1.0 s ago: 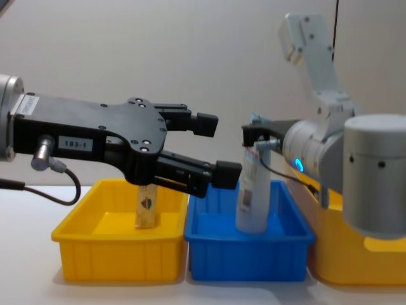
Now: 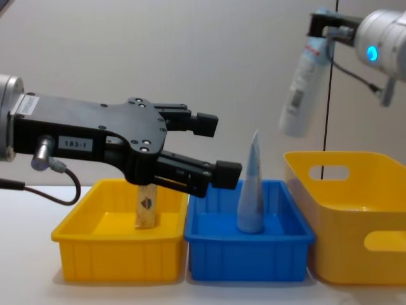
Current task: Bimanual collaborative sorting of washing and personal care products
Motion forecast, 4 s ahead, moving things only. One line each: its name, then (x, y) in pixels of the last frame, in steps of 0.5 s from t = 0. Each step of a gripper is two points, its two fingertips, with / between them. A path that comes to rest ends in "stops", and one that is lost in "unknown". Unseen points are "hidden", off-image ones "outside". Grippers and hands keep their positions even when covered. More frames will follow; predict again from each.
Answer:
white and light blue tube with barcode: (307, 76) (351, 89) (386, 105) (382, 135) (378, 166) (380, 204) (384, 237) stops
right gripper: (313, 27)/(320, 24) (353, 43)/(359, 40) (381, 60)/(389, 57) (369, 82)/(383, 77) (356, 103)/(377, 97) (343, 109)/(364, 105) (329, 102)/(346, 100) (314, 86)/(327, 85) (314, 71)/(323, 70)

